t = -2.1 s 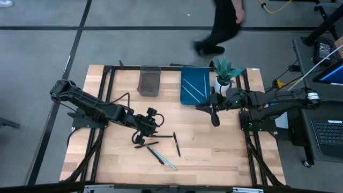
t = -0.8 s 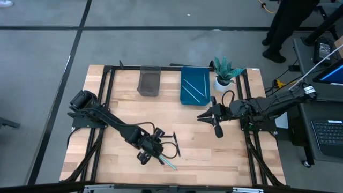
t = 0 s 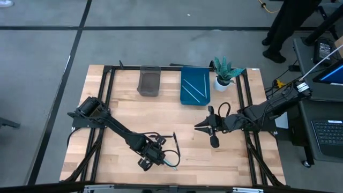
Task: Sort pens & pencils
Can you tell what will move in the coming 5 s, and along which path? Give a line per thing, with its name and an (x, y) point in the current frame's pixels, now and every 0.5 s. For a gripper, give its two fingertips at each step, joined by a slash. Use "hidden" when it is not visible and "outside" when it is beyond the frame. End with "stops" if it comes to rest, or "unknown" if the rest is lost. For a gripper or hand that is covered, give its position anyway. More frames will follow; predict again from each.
light blue pencil: (165, 160) (165, 160) (165, 160) (165, 160) (165, 160) (165, 160) (165, 160) (165, 160) (164, 159) (165, 156) (168, 151)
robot's left gripper: (159, 153)/(157, 156) (158, 154)/(156, 157) (160, 154)/(157, 157) (161, 151)/(158, 154) (159, 152)/(157, 156) (159, 154)/(156, 157) (158, 155)/(157, 157) (158, 156)/(158, 156) (157, 155)/(157, 155) (157, 153)/(157, 153) (160, 146)/(160, 146)

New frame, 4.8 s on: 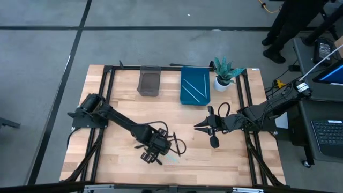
light blue pencil: (166, 154) (171, 146) (176, 131) (182, 117) (183, 111) (184, 106) (187, 101) stops
robot's left gripper: (159, 149)/(159, 149) (163, 140)/(163, 141) (170, 127)/(169, 127) (175, 114)/(175, 114) (180, 106)/(180, 107) (182, 105)/(182, 105) (186, 100)/(186, 100) stops
robot's right gripper: (194, 129)/(194, 127) (195, 130)/(195, 128) (197, 130)/(197, 128) (199, 126)/(199, 124) (203, 127)/(203, 125) (200, 122)/(201, 120) (196, 106)/(197, 103) (195, 104)/(196, 98) (187, 104)/(189, 97) (181, 102)/(182, 95) (181, 99)/(182, 97)

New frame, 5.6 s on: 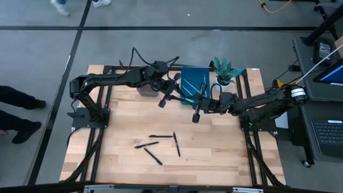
light blue pencil: (185, 100) (190, 95) (194, 91) (196, 87) (196, 84) (195, 81) (195, 84) (197, 86) (197, 88) stops
robot's left gripper: (186, 98)/(184, 101) (179, 88)/(178, 91) (165, 91)/(163, 94) (157, 94)/(156, 97) (150, 96)/(149, 100) (150, 97)/(149, 100) stops
robot's right gripper: (181, 98)/(182, 97) (182, 96)/(183, 95) (189, 84)/(189, 83) (192, 82)/(193, 81) (197, 78)/(198, 77) (193, 80)/(194, 80) (192, 85)/(192, 84) (195, 88)/(195, 88) stops

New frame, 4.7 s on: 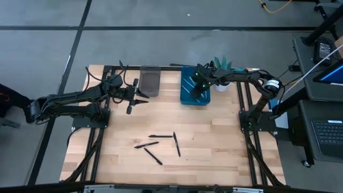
robot's left gripper: (149, 99)/(149, 102) (149, 99)/(148, 102) (149, 99)/(148, 102) (150, 97)/(149, 100) (147, 98)/(146, 101) (139, 104)/(138, 108) (137, 118)/(136, 121) (135, 124)/(134, 128) (143, 125)/(142, 129) (147, 128)/(146, 131) (153, 128)/(152, 131)
robot's right gripper: (195, 90)/(196, 89) (194, 89)/(194, 89) (192, 90)/(194, 88) (187, 83)/(190, 81) (184, 83)/(186, 80) (181, 83)/(182, 81) (181, 94)/(182, 91) (186, 101)/(187, 98) (192, 107)/(193, 104) stops

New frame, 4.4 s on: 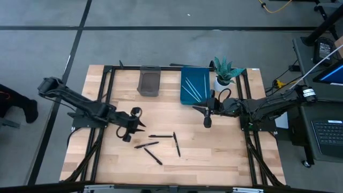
black pen: (161, 136) (161, 136) (161, 136) (161, 136) (161, 136) (160, 136) (160, 136) (159, 134) (155, 122) (150, 110) (144, 109)
robot's left gripper: (146, 127)/(145, 130) (151, 128)/(150, 131) (157, 131)/(156, 134) (160, 135)/(159, 137) (159, 134)/(158, 137) (158, 136)/(157, 139) (157, 137)/(157, 138) (157, 137)/(157, 138) (155, 127)/(155, 128) (151, 111)/(151, 111) (148, 108)/(148, 108)

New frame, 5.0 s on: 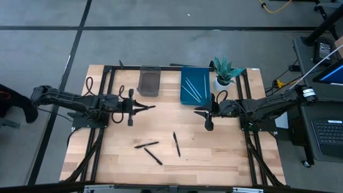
black pen: (144, 109) (146, 97) (147, 86) (146, 79) (146, 78) (148, 78) (149, 80) (148, 82) (149, 85) stops
robot's left gripper: (148, 108)/(148, 108) (148, 96)/(148, 97) (149, 85)/(149, 85) (147, 78)/(148, 78) (146, 78)/(146, 78) (150, 80)/(150, 80) (147, 81)/(147, 81) (147, 83)/(147, 83) (147, 82)/(148, 83) (154, 81)/(155, 84) (148, 102)/(148, 104)

